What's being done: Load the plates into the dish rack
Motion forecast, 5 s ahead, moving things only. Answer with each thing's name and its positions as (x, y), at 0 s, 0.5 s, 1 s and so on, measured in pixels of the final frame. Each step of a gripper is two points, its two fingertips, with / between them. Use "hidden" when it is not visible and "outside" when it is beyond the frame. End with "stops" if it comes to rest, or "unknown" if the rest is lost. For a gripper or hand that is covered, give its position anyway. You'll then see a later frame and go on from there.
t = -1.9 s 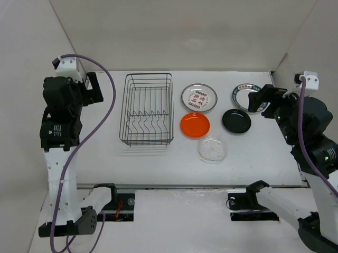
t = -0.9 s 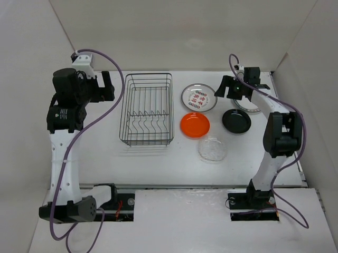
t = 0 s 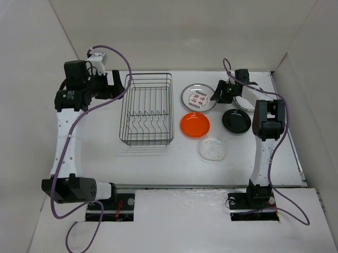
white plate with red characters: (199, 98) (198, 97) (202, 72) (188, 71) (180, 74) (142, 73) (125, 93) (124, 108) (129, 114) stops
robot's left gripper: (105, 89)/(125, 90) (105, 89)/(125, 90) (115, 70)/(134, 73) (156, 74)/(168, 80) (166, 77)/(166, 77) (131, 78)/(132, 78) (110, 106)/(112, 106) (116, 113)/(117, 114) (115, 113)/(126, 114) (115, 84)/(137, 85) (133, 86)/(150, 88)
robot's right gripper: (211, 100)/(218, 102) (214, 98)/(214, 98) (228, 77)/(228, 77) (204, 73)/(204, 73) (199, 73)/(199, 73) (195, 77)/(207, 79) (200, 87)/(214, 89) (203, 89)/(218, 92) (207, 90)/(221, 92) (256, 98)/(268, 109) (257, 112)/(264, 122)

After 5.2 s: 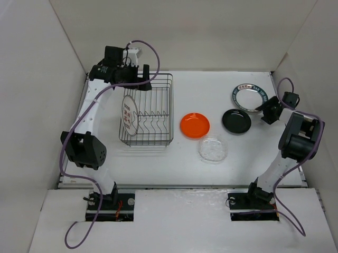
white plate with green rim: (250, 98) (249, 97) (248, 96) (244, 91) (223, 70) (189, 76) (172, 76) (152, 79) (129, 98) (130, 103) (131, 108)
robot's left gripper: (134, 85)/(151, 88) (131, 86)/(148, 88) (129, 85)/(145, 87) (129, 84)/(145, 86) (148, 70)/(162, 77) (161, 74)/(171, 79) (168, 76)/(169, 76) (137, 73)/(139, 73) (119, 97)/(120, 98) (121, 99)/(122, 99) (124, 102)/(125, 102)
robot's right gripper: (256, 109)/(262, 117) (259, 107)/(262, 110) (262, 109)/(262, 110) (259, 106)/(259, 106) (241, 79)/(241, 79) (211, 77)/(211, 77) (200, 79)/(200, 79) (198, 77)/(208, 81) (201, 80)/(213, 85) (204, 85)/(216, 90) (210, 84)/(222, 89)

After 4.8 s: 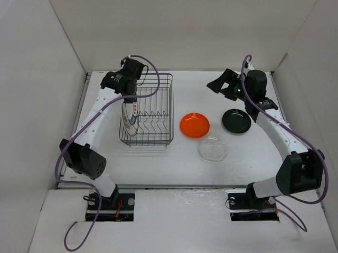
white plate with green rim: (130, 106) (132, 110) (136, 115) stops
orange plate: (195, 125) (195, 125) (195, 125) (195, 125) (195, 125) (191, 124) (197, 88) (190, 84) (170, 78) (145, 101) (143, 107)
robot's left gripper: (123, 101)/(124, 101) (127, 104)/(128, 104) (128, 108)/(131, 108) (126, 89)/(145, 92) (135, 75)/(156, 80) (139, 79)/(159, 84) (158, 66)/(175, 74) (175, 74)/(183, 79) (163, 75)/(164, 75) (134, 99)/(136, 99) (135, 103)/(136, 103)
robot's right gripper: (208, 84)/(220, 90) (211, 84)/(222, 89) (211, 87)/(223, 92) (208, 111)/(219, 112) (203, 124)/(208, 124) (204, 123)/(204, 123) (213, 87)/(213, 87) (205, 83)/(205, 83) (198, 85)/(211, 85) (202, 90)/(217, 92) (205, 93)/(221, 95)

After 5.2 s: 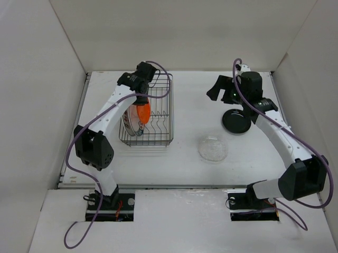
orange plate: (143, 109) (149, 119) stops
black plate: (237, 121) (237, 121) (237, 121) (237, 121) (232, 118) (232, 116) (215, 95) (198, 94) (172, 92) (148, 104) (151, 109)
robot's left gripper: (137, 104)/(138, 104) (141, 113)/(144, 113) (138, 85)/(159, 89) (148, 76)/(168, 83) (151, 78)/(170, 84) (154, 79)/(173, 86) (177, 77)/(190, 86) (194, 90)/(195, 91) (162, 85)/(163, 85) (143, 102)/(145, 103) (146, 106)/(148, 107)
robot's right gripper: (208, 92)/(223, 95) (230, 105)/(244, 112) (243, 117)/(257, 128) (244, 129)/(251, 135) (244, 125)/(244, 125) (244, 122)/(244, 122) (233, 99)/(233, 99) (217, 96)/(217, 96) (210, 94)/(222, 96) (207, 98)/(220, 101) (212, 98)/(226, 101)

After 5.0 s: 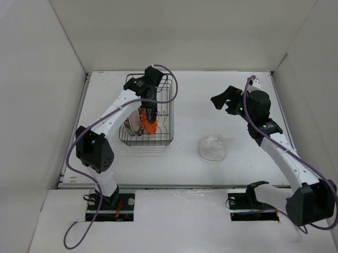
black plate: (151, 108) (156, 118) stops
clear glass plate: (213, 149) (213, 149) (213, 149) (212, 149) (209, 133) (210, 105) (207, 103) (187, 91) (157, 99) (156, 98) (161, 103)
robot's left gripper: (146, 106)/(148, 107) (147, 109)/(154, 111) (152, 78)/(172, 84) (155, 81)/(174, 88) (160, 81)/(178, 89) (186, 89)/(197, 101) (198, 101)/(199, 102) (171, 89)/(172, 89) (147, 99)/(148, 99) (148, 98)/(150, 98) (150, 106)/(152, 106)
robot's right gripper: (212, 98)/(226, 101) (217, 117)/(231, 122) (220, 141)/(232, 147) (220, 155)/(226, 158) (222, 147)/(222, 147) (221, 115)/(221, 115) (221, 113)/(222, 113) (216, 114)/(230, 121) (213, 118)/(227, 124) (214, 121)/(228, 128) (214, 122)/(229, 129)

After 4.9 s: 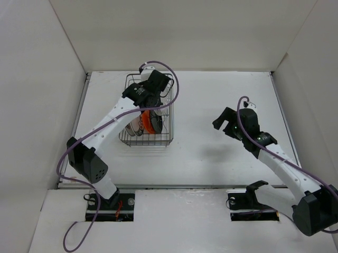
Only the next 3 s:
clear glass plate: (161, 102) (161, 107) (161, 112) (161, 114) (160, 118) stops
robot's left gripper: (151, 103)/(153, 103) (146, 110)/(147, 109) (150, 113)/(151, 113) (150, 113)/(152, 113) (150, 114)/(154, 113) (144, 104)/(158, 101) (129, 87)/(152, 86)
robot's right gripper: (214, 122)/(229, 129) (214, 123)/(228, 130) (215, 124)/(229, 131) (216, 124)/(230, 131) (215, 125)/(229, 132) (214, 125)/(228, 132) (220, 106)/(237, 110)

